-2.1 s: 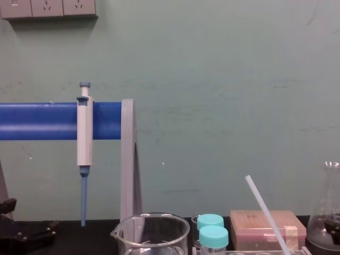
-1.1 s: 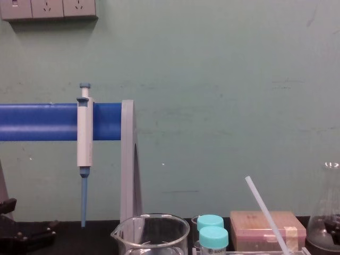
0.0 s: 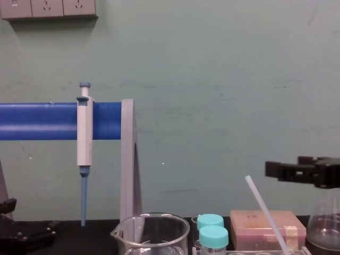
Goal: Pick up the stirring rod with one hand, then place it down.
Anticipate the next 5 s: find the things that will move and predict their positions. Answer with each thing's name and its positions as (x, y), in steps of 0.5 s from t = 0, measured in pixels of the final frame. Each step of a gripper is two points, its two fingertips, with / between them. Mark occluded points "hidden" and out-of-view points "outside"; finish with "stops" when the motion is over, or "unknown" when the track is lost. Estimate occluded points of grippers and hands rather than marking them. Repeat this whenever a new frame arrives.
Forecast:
white translucent stirring rod: (283, 245) (283, 245) (283, 245) (283, 245) (282, 246) (282, 237) (284, 221) (285, 202) (289, 167) (293, 132) (296, 105)
right black gripper: (268, 169)/(300, 163) (252, 204)/(283, 191) (246, 220)/(276, 205) (249, 217)/(271, 205) (258, 213)/(267, 207) (265, 201)/(269, 197) (271, 183)/(276, 180) (278, 162)/(282, 158) (284, 128)/(289, 124) (291, 93)/(295, 90) (296, 65)/(300, 63)

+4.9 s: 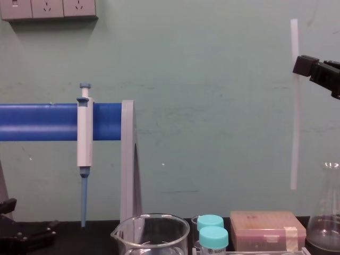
white translucent stirring rod: (296, 104) (295, 107) (293, 109) (293, 112) (294, 114) (295, 119) (300, 143) (305, 167) (301, 190) (299, 197) (298, 214)
right black gripper: (296, 65)/(301, 63) (295, 68)/(299, 65) (293, 71)/(297, 68) (293, 73)/(297, 70) (294, 75)/(298, 72) (294, 80)/(299, 78) (300, 105)/(304, 102) (305, 130)/(309, 127) (299, 152)/(303, 148) (296, 159)/(300, 155) (295, 177)/(299, 172)

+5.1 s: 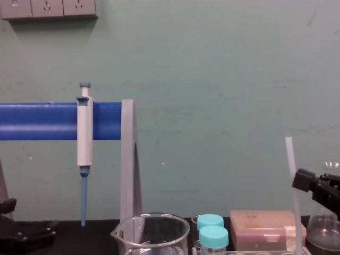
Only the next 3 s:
white translucent stirring rod: (297, 218) (297, 230) (296, 239) (290, 239) (279, 247) stops
right black gripper: (295, 180)/(299, 176) (294, 193)/(299, 189) (293, 203)/(298, 198) (288, 203)/(297, 195) (282, 206)/(300, 191) (307, 199)/(320, 185) (333, 192)/(339, 178)

